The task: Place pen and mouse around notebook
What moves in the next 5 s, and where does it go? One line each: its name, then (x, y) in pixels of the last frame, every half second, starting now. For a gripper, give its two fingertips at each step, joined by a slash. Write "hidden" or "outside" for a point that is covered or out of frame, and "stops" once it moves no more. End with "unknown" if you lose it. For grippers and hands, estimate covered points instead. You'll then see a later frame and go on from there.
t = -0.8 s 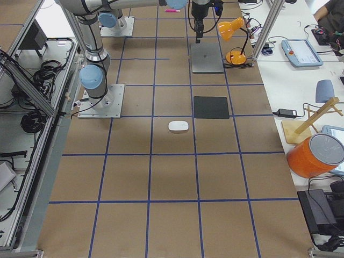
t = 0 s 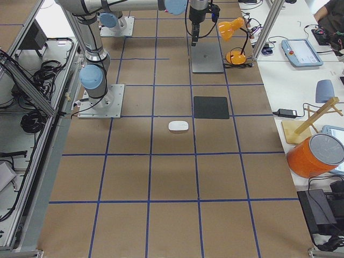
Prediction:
white computer mouse: (178, 126) (178, 126) (178, 126) (178, 126) (178, 126) (179, 126) (179, 125) (180, 125) (191, 117) (202, 109) (209, 105)
pink pen: (173, 11) (173, 11) (173, 11) (173, 11) (173, 11) (173, 10) (175, 8) (178, 7) (180, 19) (183, 30) (182, 42)
right gripper: (193, 46)/(193, 43) (193, 67)/(193, 63) (192, 88)/(193, 84) (190, 106)/(191, 102) (184, 120)/(185, 115) (180, 132)/(181, 125) (180, 131)/(181, 125) (181, 130)/(182, 124) (192, 122)/(193, 116) (203, 114)/(203, 108) (209, 101)/(210, 95)
left gripper: outside outside outside outside outside (176, 12)/(176, 9) (179, 9)/(178, 7) (182, 7)/(181, 5) (183, 17)/(183, 16) (184, 28)/(186, 27) (182, 38)/(185, 38)

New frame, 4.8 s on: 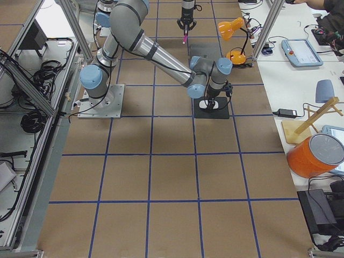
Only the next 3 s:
pink pen: (185, 38) (179, 49) (173, 59) stops
right gripper: (209, 110)/(210, 103) (208, 87)/(209, 82) (206, 66)/(208, 62) (198, 56)/(199, 52) (189, 46)/(189, 42) (191, 46)/(191, 43) (192, 47)/(192, 44)
left gripper: (184, 34)/(187, 34) (178, 45)/(181, 45) (172, 55)/(176, 55) outside outside outside outside

